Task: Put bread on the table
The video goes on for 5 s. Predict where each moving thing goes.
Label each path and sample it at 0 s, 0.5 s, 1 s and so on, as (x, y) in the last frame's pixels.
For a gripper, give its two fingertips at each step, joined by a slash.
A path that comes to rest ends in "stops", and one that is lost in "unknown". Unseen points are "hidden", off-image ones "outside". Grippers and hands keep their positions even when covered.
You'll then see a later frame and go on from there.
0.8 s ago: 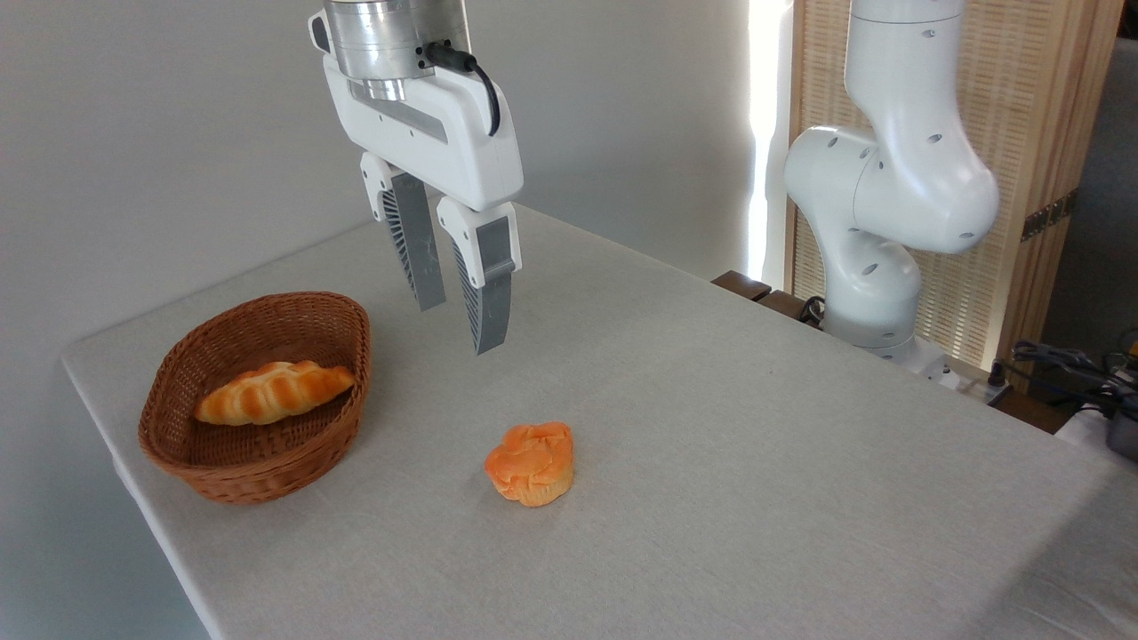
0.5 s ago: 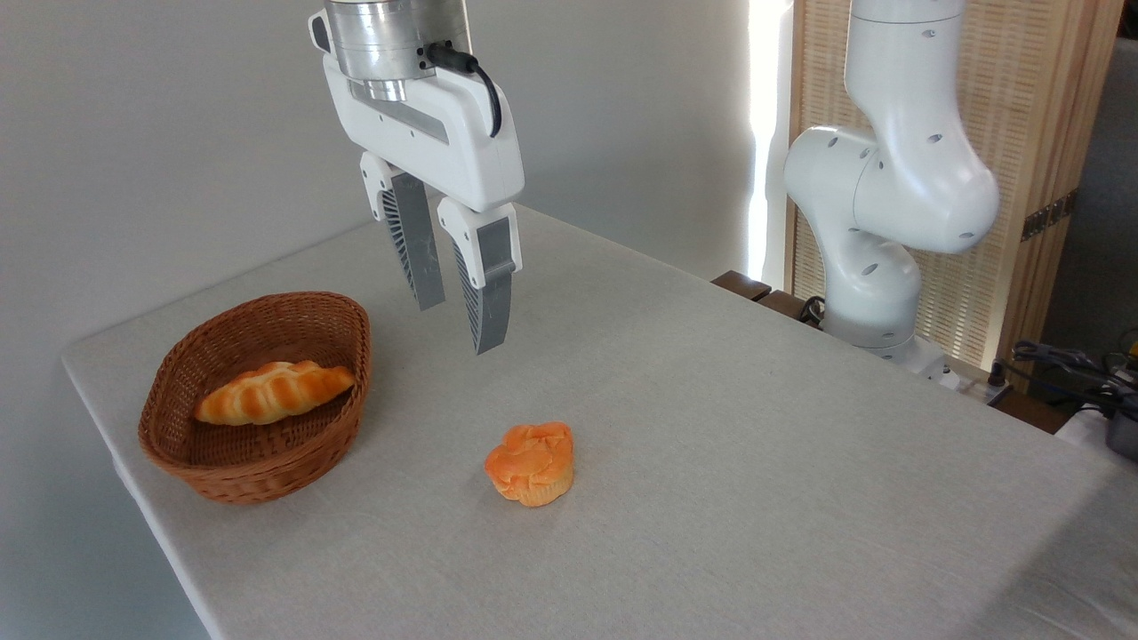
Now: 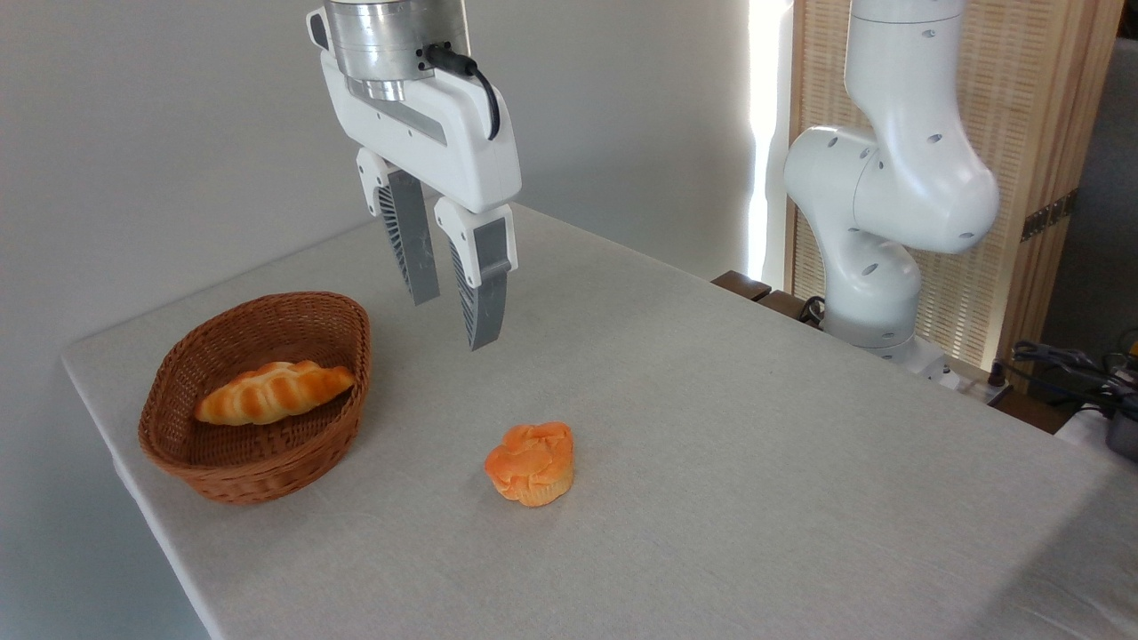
long ridged bread roll: (274, 393) (274, 393) (274, 393) (273, 393) (272, 393) (272, 393) (275, 382) (283, 359) (318, 330) (445, 346) (542, 383)
robot gripper: (427, 300)/(484, 345) (363, 276)/(398, 322) (320, 323)/(349, 366) (288, 366)/(309, 406) (290, 376)/(308, 415) (293, 381)/(306, 402) (294, 368)/(306, 384) (298, 339)/(311, 353) (330, 304)/(341, 318) (425, 295)/(436, 321) (492, 297)/(504, 335)

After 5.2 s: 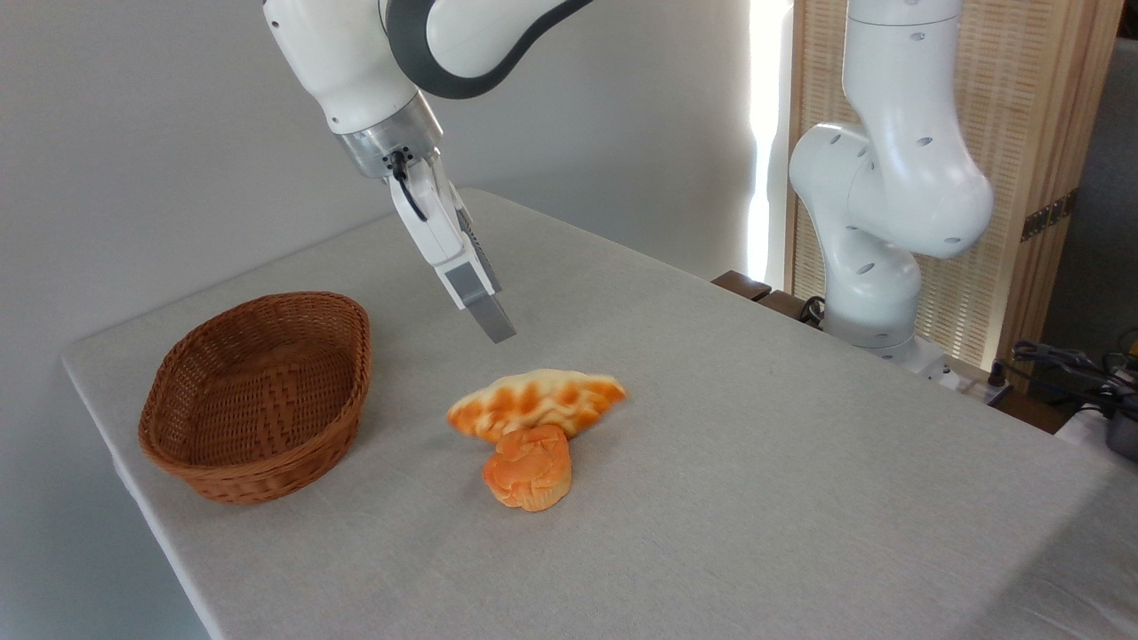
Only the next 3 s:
robot gripper: (491, 297)/(503, 338) (434, 276)/(445, 316) (421, 293)/(475, 340) (425, 291)/(481, 337) (432, 296)/(493, 341) (438, 300)/(500, 345) (441, 302)/(501, 345)

